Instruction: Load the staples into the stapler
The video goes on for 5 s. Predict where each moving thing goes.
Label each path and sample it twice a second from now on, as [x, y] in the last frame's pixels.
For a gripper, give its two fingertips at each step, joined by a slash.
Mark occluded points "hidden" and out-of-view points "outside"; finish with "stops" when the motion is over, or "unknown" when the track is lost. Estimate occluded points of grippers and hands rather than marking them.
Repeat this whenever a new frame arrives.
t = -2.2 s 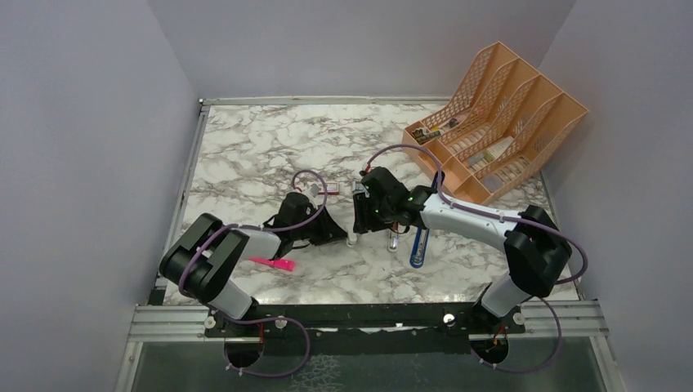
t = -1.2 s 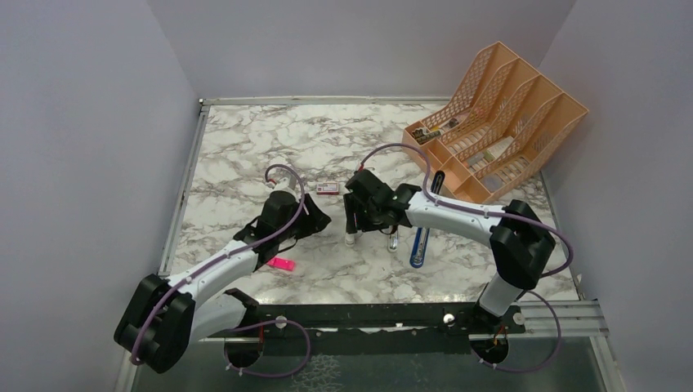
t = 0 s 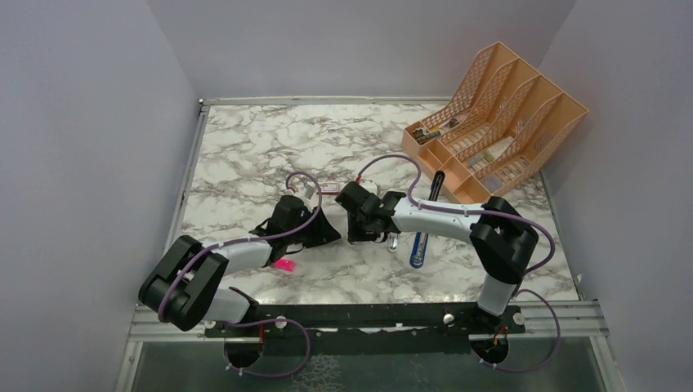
robot's left gripper: [332, 237]/[340, 235] [343, 238]/[345, 238] [345, 242]/[346, 242] [346, 242]/[346, 242] [348, 240]/[348, 240] [346, 240]/[346, 240] [341, 237]/[349, 235] [311, 204]/[332, 200] [281, 152]/[313, 153] [283, 153]/[315, 154] [284, 158]/[315, 158]
robot's right gripper: [351, 239]/[357, 239] [348, 239]/[354, 239] [347, 244]/[353, 244] [351, 235]/[357, 235] [353, 220]/[359, 219] [345, 212]/[355, 210] [349, 202]/[365, 201] [369, 204]/[378, 203] [376, 191]/[384, 190] [367, 185]/[377, 185] [362, 184]/[369, 184]

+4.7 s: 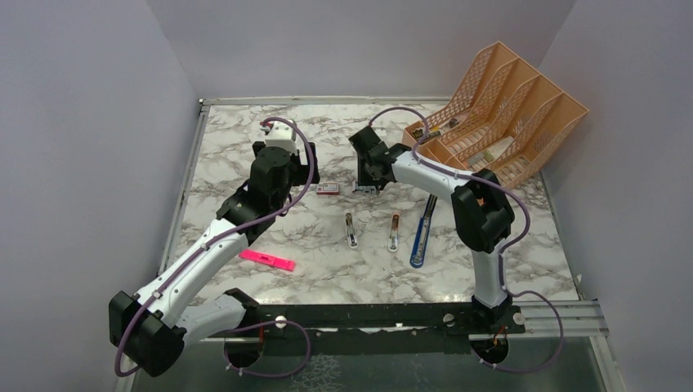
robot's right gripper: [363, 183]/[371, 183] [364, 187]/[370, 187] [365, 189]/[371, 189] [364, 189]/[370, 189] [364, 190]/[370, 189] [365, 190]/[369, 190] [368, 190]/[372, 190] [369, 218]/[373, 218] [366, 231]/[374, 230] stops

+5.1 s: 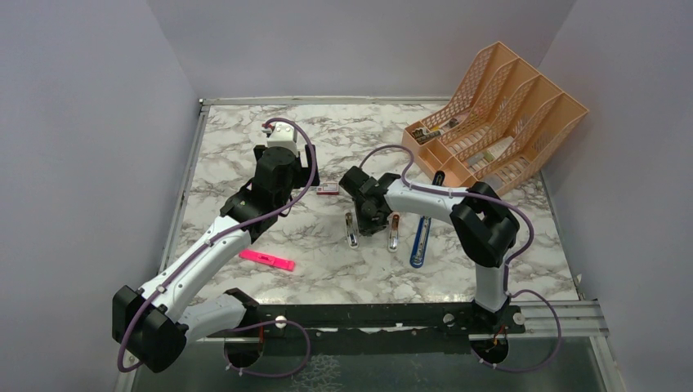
robot's right gripper: [365, 233]/[371, 232] [364, 229]/[368, 228] [369, 226]/[372, 226] [388, 210]/[391, 210] [422, 220]/[425, 221] [426, 232]/[429, 233] stops

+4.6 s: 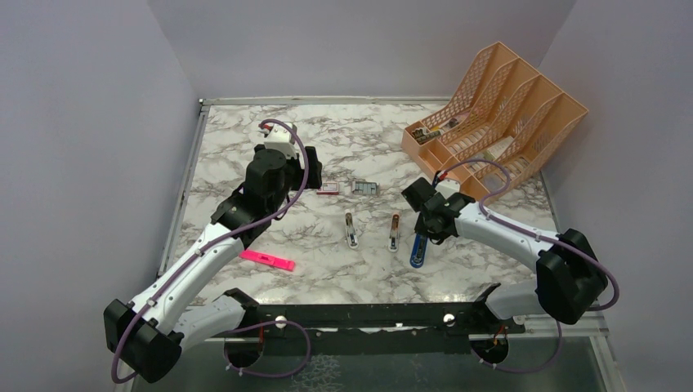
robot's right gripper: [424, 231]/[427, 232] [424, 231]/[427, 232] [423, 231]/[426, 232] [422, 230]/[426, 231] [423, 232]/[426, 233] [422, 231]/[427, 233] [420, 229]/[427, 231] [402, 206]/[413, 208] [377, 189]/[386, 189] [369, 186]/[374, 186] [369, 186]/[377, 186]

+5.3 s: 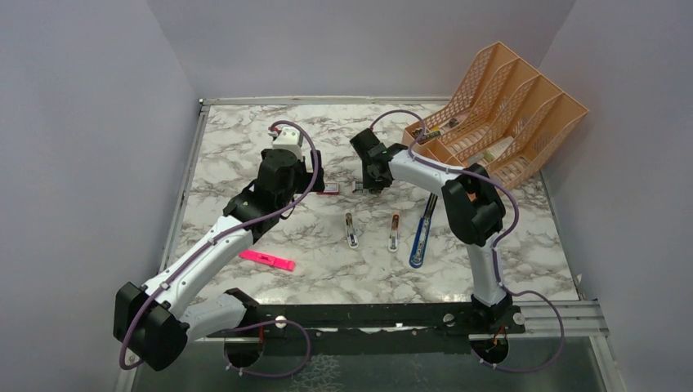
robot's right gripper: [371, 186]/[378, 186] [373, 186]/[377, 186] [372, 188]/[375, 188] [370, 192]/[374, 192] [370, 195]/[374, 195] [375, 198]/[379, 198] [369, 191]/[369, 191] [368, 194]/[373, 193] [369, 196]/[374, 195] stops

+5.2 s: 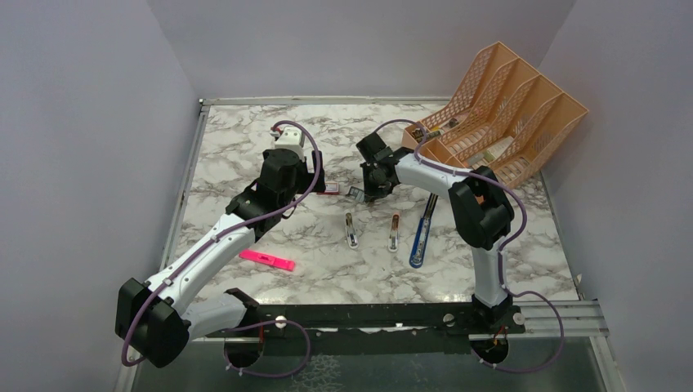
robot's right gripper: [367, 199]/[370, 199] [367, 195]/[370, 195] [364, 201]/[368, 201] [368, 207]/[372, 207] [372, 214]/[376, 213] [373, 233]/[377, 232] [379, 264]/[383, 263] [378, 263]/[382, 262] stops

